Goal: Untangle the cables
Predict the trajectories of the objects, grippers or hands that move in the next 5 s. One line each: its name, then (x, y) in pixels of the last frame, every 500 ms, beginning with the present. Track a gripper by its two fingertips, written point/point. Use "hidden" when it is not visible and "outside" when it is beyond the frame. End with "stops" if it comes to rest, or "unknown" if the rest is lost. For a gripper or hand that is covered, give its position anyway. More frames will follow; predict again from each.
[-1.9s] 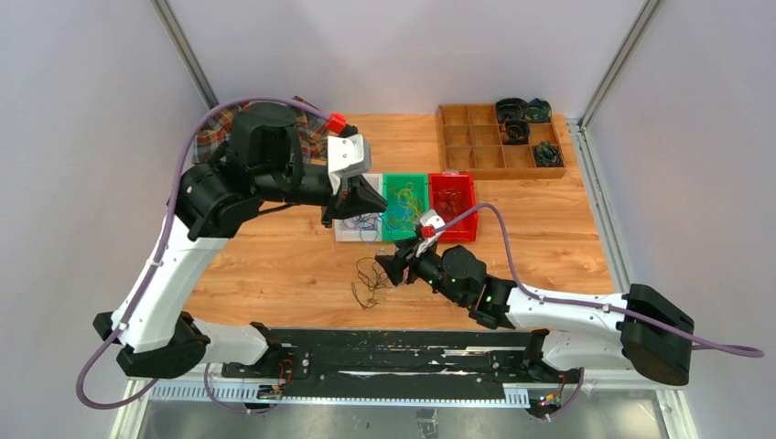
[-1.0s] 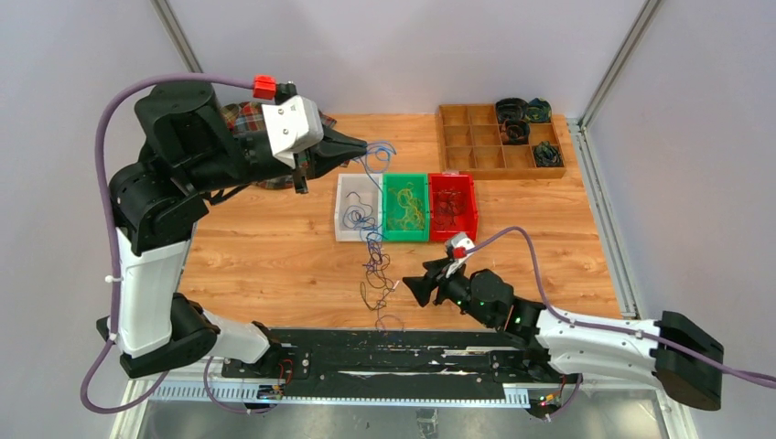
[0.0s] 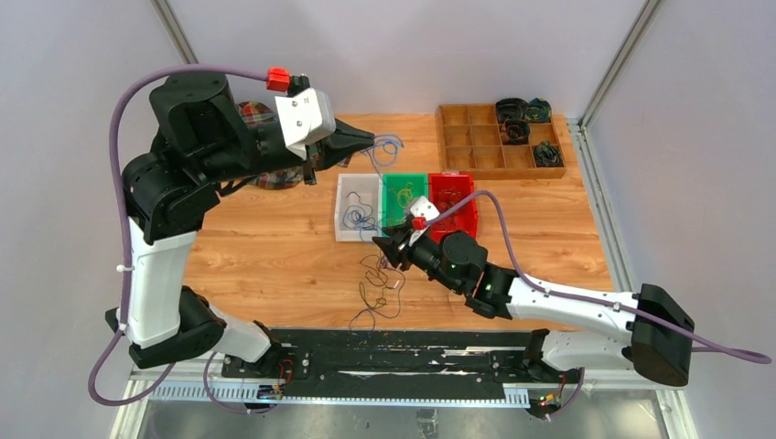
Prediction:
blue cable: (384, 170) (377, 94) (389, 148) (375, 175) (362, 201) (361, 212) (361, 213) (360, 213) (360, 213) (360, 213) hidden
robot's left gripper: (375, 140)/(375, 140) (363, 84)/(363, 84) (375, 138)/(375, 138) (370, 167)/(370, 167) (363, 174)/(363, 174) (360, 190)/(360, 190) (352, 179)/(362, 197) (369, 192)/(377, 219) (404, 261)/(401, 285) (408, 291)/(403, 307) (407, 283)/(407, 283)
robot's right gripper: (373, 236)/(381, 229) (394, 258)/(400, 254) (423, 260)/(430, 255) (445, 255)/(453, 251) (448, 257)/(456, 254) (450, 258)/(457, 255) (450, 257)/(458, 254) (448, 258)/(457, 255) (453, 261)/(462, 258) (465, 261)/(471, 259) (468, 261)/(472, 260)

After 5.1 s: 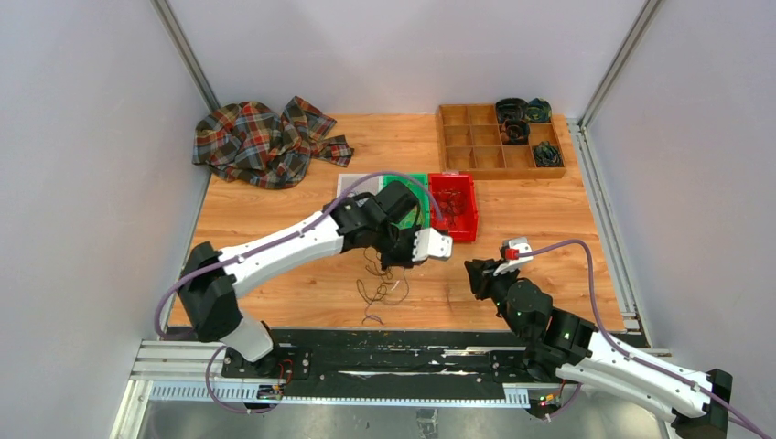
blue cable: (383, 287) (398, 267) (404, 249) (371, 172) (338, 175) (337, 161) (329, 148) (309, 138) (276, 99) (173, 37) (251, 74)
robot's left gripper: (413, 268)/(413, 268) (421, 244)/(421, 244) (422, 220)/(422, 220) (392, 160)/(392, 160) (367, 143)/(367, 143) (364, 137)/(364, 137) (356, 103)/(356, 103) (324, 81)/(324, 81) (273, 62)/(273, 62) outside (276, 52)/(276, 52)
robot's right gripper: (466, 261)/(472, 259) (430, 265)/(447, 254) (414, 243)/(434, 232) (407, 236)/(429, 226) (433, 237)/(459, 229) (438, 244)/(464, 236) stops

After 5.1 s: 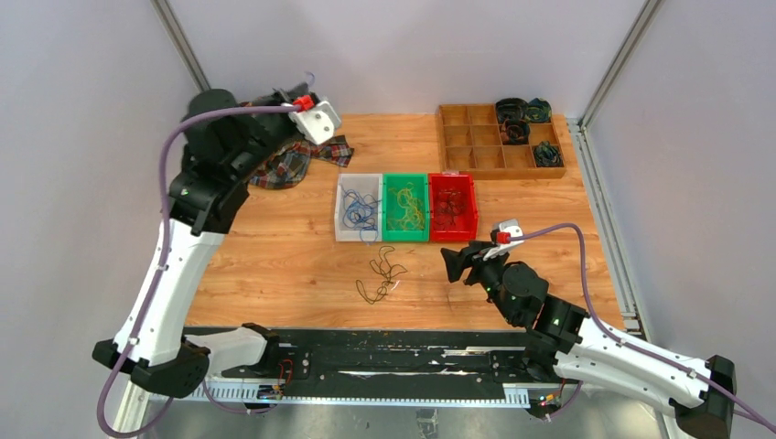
blue cable: (299, 97) (346, 185) (353, 195) (358, 203) (360, 208) (360, 210) (360, 210) (360, 210) (360, 210) (360, 210) hidden
robot's left gripper: (308, 86)/(308, 86) (363, 153)/(363, 153) (367, 155)/(367, 155) (375, 179)/(375, 179) (381, 189)/(381, 189) (374, 196)/(374, 196) (368, 181)/(381, 193) (367, 186)/(379, 206) (369, 256)/(373, 276) (376, 254)/(378, 263) (387, 243)/(387, 243)
robot's right gripper: (443, 247)/(468, 240) (445, 247)/(469, 241) (446, 248)/(471, 242) (449, 248)/(473, 242) (453, 244)/(478, 240) (454, 244)/(478, 239) (452, 245)/(477, 240) (449, 248)/(473, 242) (438, 255)/(461, 247) (435, 259)/(457, 250) (431, 263)/(452, 252)

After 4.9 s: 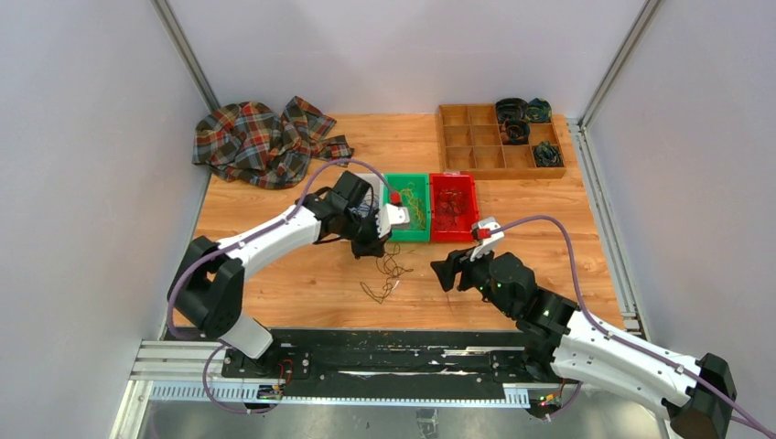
dark brown cable: (387, 273) (398, 255) (390, 263) (392, 259) (390, 258) (385, 259) (384, 250) (399, 236) (449, 163) (444, 171) (444, 188)
robot's left gripper: (384, 255)/(384, 255) (386, 229)/(386, 229) (382, 235)/(382, 235) (376, 227)/(376, 227) (374, 227)/(374, 227) (372, 229)/(372, 229) (376, 230)/(376, 230) (372, 204)/(374, 236) (347, 170)/(365, 209) (322, 159)/(346, 188) (316, 157)/(341, 186)
robot's right gripper: (433, 262)/(454, 252) (413, 254)/(436, 236) (393, 253)/(414, 231) (415, 248)/(438, 222) (381, 247)/(401, 222) (376, 238)/(398, 215) (360, 249)/(378, 224) (395, 214)/(396, 213) (458, 163)/(459, 162) (455, 164)/(456, 164) (452, 177)/(460, 175)

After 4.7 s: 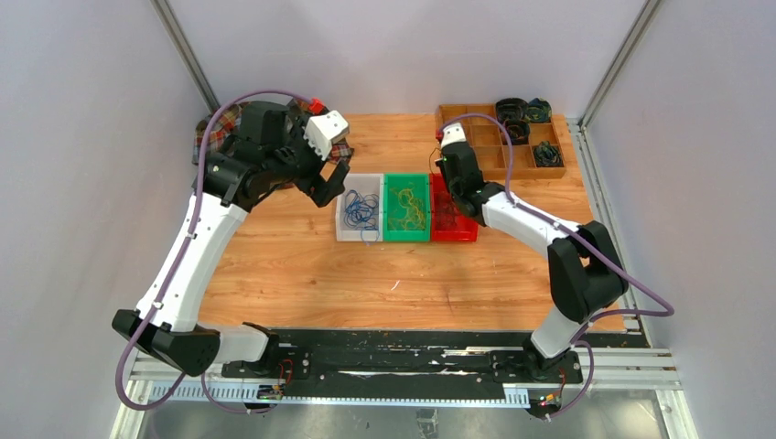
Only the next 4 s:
dark brown cable: (443, 184) (446, 192) (450, 199) (453, 206) stops
robot's left gripper: (319, 158)/(344, 188) (315, 157)/(340, 187) (312, 167)/(337, 194) (300, 170)/(327, 193) (282, 159)/(314, 178) (284, 218)/(313, 228) (280, 213)/(311, 221) (273, 211)/(305, 216) (272, 208)/(304, 213)
robot's right gripper: (456, 173)/(458, 172) (456, 182)/(467, 180) (457, 185)/(466, 184) (452, 192)/(468, 190) (492, 170)/(524, 174) (553, 226)/(581, 240) (545, 226)/(572, 239) (519, 230)/(550, 235) (517, 221)/(549, 225)

